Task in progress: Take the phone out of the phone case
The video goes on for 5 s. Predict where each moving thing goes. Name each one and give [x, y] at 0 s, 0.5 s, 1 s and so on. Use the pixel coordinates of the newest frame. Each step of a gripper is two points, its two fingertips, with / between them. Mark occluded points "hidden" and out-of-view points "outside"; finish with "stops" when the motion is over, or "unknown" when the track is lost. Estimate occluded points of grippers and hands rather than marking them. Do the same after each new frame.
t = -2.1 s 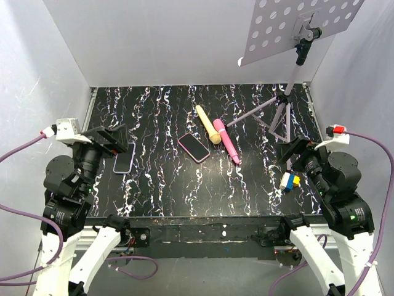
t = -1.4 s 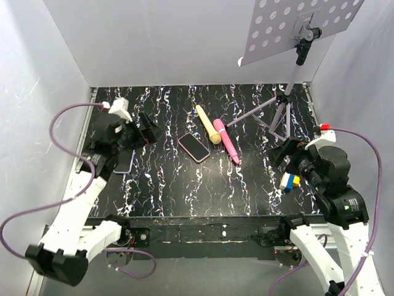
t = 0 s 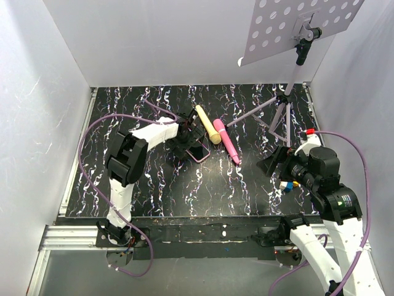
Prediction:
black smartphone: [194, 147] [194, 147] [188, 153] [183, 161] [188, 168] [192, 174] [195, 171] [217, 173] [228, 182] [217, 188] [218, 186]
pink phone case: [194, 147] [194, 147] [188, 153] [183, 161] [188, 168] [192, 174] [195, 171] [217, 173] [228, 182] [217, 188] [218, 186]
robot's left gripper: [187, 158]/[200, 144] [184, 155]/[197, 143] [181, 160]/[191, 150] [169, 170]/[183, 163] [184, 173]/[197, 164] [193, 185]/[201, 170] [198, 180]/[204, 164] [180, 168]/[193, 152] [192, 166]/[204, 168] [205, 177]/[208, 183] [207, 184]/[207, 185]
robot's right gripper: [258, 162]/[277, 165] [255, 170]/[273, 171] [255, 171]/[273, 173] [249, 171]/[266, 174] [234, 178]/[250, 181] [205, 180]/[220, 179] [202, 174]/[208, 175] [223, 169]/[224, 169] [228, 176]/[229, 175] [223, 186]/[223, 185] [224, 184]/[224, 183]

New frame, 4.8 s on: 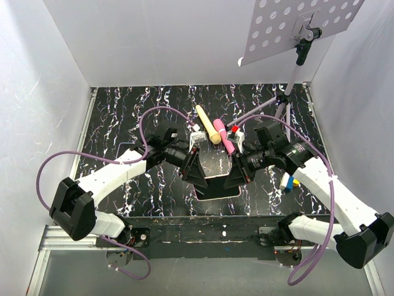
black smartphone: [217, 187] [219, 184] [221, 168] [223, 163] [223, 157] [224, 152] [222, 144] [220, 143] [220, 145] [220, 143] [219, 136]
pink phone case: [217, 187] [219, 184] [221, 168] [223, 163] [223, 157] [224, 152] [222, 144] [220, 143] [220, 145] [220, 143] [219, 136]
robot's left gripper: [207, 183]/[207, 186] [208, 182]/[208, 183] [213, 170]/[213, 170] [215, 164]/[215, 165] [215, 158]/[215, 159] [198, 145]/[200, 147] [193, 150]/[195, 150] [200, 153]/[200, 153] [201, 154]/[201, 153] [202, 151]/[201, 151] [202, 145]/[201, 145]
robot's right gripper: [224, 185]/[224, 184] [223, 178]/[228, 173] [227, 168]/[230, 165] [228, 159]/[227, 158] [228, 149]/[228, 149] [229, 142]/[230, 142] [227, 135]/[227, 135] [225, 137]/[225, 137] [224, 138]/[224, 138] [225, 136]/[225, 136] [224, 130]/[223, 130]

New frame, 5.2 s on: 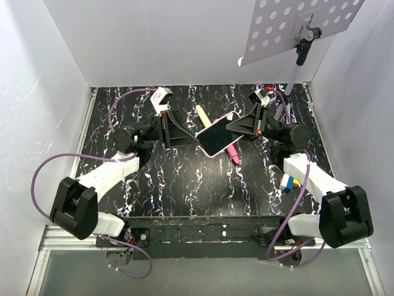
black smartphone: [219, 134] [214, 125] [209, 122] [206, 118] [204, 122] [209, 130] [219, 140] [222, 139] [222, 139] [223, 137] [226, 129]
pink phone case: [219, 134] [214, 125] [209, 122] [206, 118] [204, 122] [209, 130] [219, 140] [222, 139] [222, 139] [223, 137] [226, 129]
robot's left gripper: [202, 142]/[201, 142] [198, 133]/[196, 133] [193, 129]/[191, 129] [188, 125]/[186, 124] [181, 130]/[180, 130] [194, 138]/[198, 138] [196, 141]/[202, 143] [199, 141]/[198, 141] [200, 143]/[198, 143] [203, 145]/[202, 145] [206, 135]/[204, 135]
robot's right gripper: [224, 126]/[223, 127] [218, 115]/[217, 116] [214, 112]/[213, 113] [211, 109]/[210, 110] [207, 111]/[206, 112] [214, 122]/[213, 123] [223, 130]/[223, 130] [227, 130]/[227, 130] [227, 129]/[227, 130] [228, 128]/[227, 128] [231, 120]/[230, 121]

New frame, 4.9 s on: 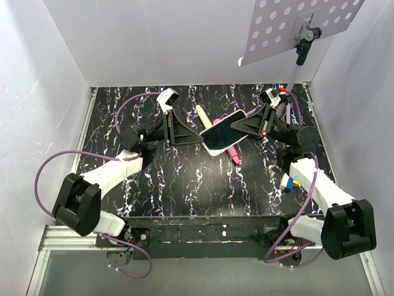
black smartphone: [225, 133] [229, 121] [230, 112] [228, 108] [233, 114] [223, 113] [221, 117] [221, 117] [224, 115] [226, 109] [220, 123]
pink phone case: [225, 133] [229, 121] [230, 112] [228, 108] [233, 114] [223, 113] [221, 117] [221, 117] [224, 115] [226, 109] [220, 123]
robot's left gripper: [205, 139]/[204, 138] [208, 129]/[206, 129] [209, 120]/[207, 120] [207, 121]/[205, 120] [210, 139]/[211, 139] [202, 148]/[204, 153] [204, 139]/[204, 141] [208, 137]/[208, 138] [211, 135]/[211, 136] [211, 130]/[210, 130] [200, 143]/[207, 147]
robot's right gripper: [230, 124]/[230, 124] [236, 111]/[235, 111] [237, 103]/[235, 103] [234, 99]/[233, 100] [244, 103]/[243, 103] [230, 102]/[229, 102] [227, 109]/[227, 109] [227, 109]/[227, 110] [231, 108]/[230, 108] [233, 101]/[232, 102] [223, 113]/[222, 113]

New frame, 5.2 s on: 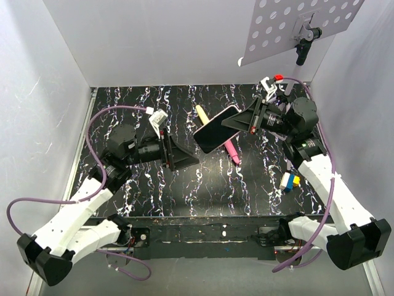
black smartphone: [218, 129] [220, 144] [220, 145] [220, 148] [219, 149] [216, 148] [212, 141] [207, 136] [202, 131] [200, 129] [198, 127]
pink phone case: [218, 129] [220, 144] [220, 145] [220, 147] [219, 149] [216, 147] [212, 141] [207, 136] [202, 131] [200, 129] [198, 127]
robot's left gripper: [193, 154]/[199, 159] [198, 150]/[203, 152] [201, 148]/[205, 149] [204, 151]/[207, 152] [208, 160]/[209, 161] [208, 161]/[208, 161] [204, 151]/[204, 151] [199, 146]/[199, 146] [195, 139]/[195, 138] stops
robot's right gripper: [222, 121]/[223, 121] [223, 135]/[223, 135] [224, 137]/[224, 137] [224, 139]/[224, 139] [221, 142]/[221, 141] [216, 141]/[216, 141] [213, 138]/[216, 138] [215, 144]/[217, 148] [207, 151]/[207, 153] [205, 148]/[204, 148] [204, 149]/[204, 150]

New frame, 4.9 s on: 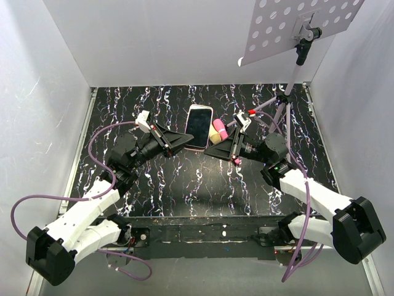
black smartphone: [198, 128] [196, 126] [197, 128] [192, 124] [167, 111] hidden hidden hidden hidden hidden hidden
pink phone case: [198, 128] [196, 126] [201, 125] [213, 131] [214, 150] [221, 162] [221, 164] [221, 165] [222, 164] [222, 166] [219, 173]
robot's left gripper: [193, 137]/[193, 136] [192, 136]/[192, 135] [192, 136]/[192, 135] [191, 141]/[191, 140] [166, 115]/[167, 114] [134, 107]/[134, 106] [119, 114]/[119, 113] [115, 113]/[114, 111] [118, 119]/[114, 106] [122, 125]/[118, 107] [127, 117]/[136, 101]
robot's right gripper: [204, 149]/[204, 150] [203, 146]/[203, 148] [195, 141]/[195, 141] [213, 145]/[214, 145] [218, 168]/[219, 168] [226, 178]/[226, 178] [225, 179]/[226, 179] [227, 179]/[227, 179] [227, 178]/[227, 178] [228, 178]/[229, 178] [225, 186]/[225, 186]

